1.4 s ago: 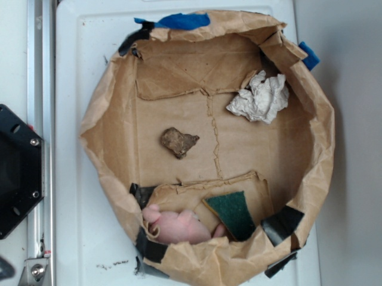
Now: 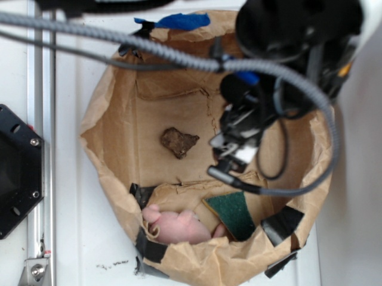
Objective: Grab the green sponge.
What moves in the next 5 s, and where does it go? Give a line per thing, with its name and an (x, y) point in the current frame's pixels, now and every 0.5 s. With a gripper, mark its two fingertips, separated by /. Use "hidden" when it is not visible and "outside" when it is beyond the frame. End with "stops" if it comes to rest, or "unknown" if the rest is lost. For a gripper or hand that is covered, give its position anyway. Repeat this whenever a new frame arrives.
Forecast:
green sponge: (232, 213) (232, 213) (232, 213) (232, 213) (232, 213) (232, 213) (234, 213) (239, 212) (247, 210) (249, 201) (242, 181)
robot's right gripper: (278, 93)/(247, 159) (239, 124)/(186, 170) (239, 124)/(187, 170) (232, 129)/(186, 169) (219, 163)/(175, 199) (225, 196)/(181, 235) (249, 187)/(207, 227) (257, 196)/(217, 233) (272, 195)/(234, 228) (271, 194)/(240, 218) (256, 171)/(232, 189)

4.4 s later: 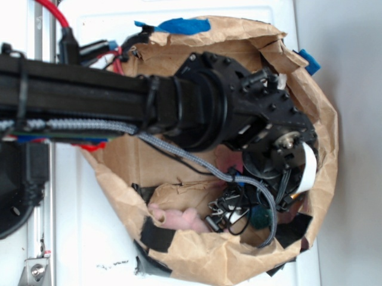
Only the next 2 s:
green sponge: (250, 205) (244, 185) (235, 142) (223, 105) (211, 111)
robot's right gripper: (273, 194)/(239, 221) (260, 180)/(236, 199) (251, 136)/(232, 157) (223, 99)/(219, 130) (204, 103)/(204, 137)

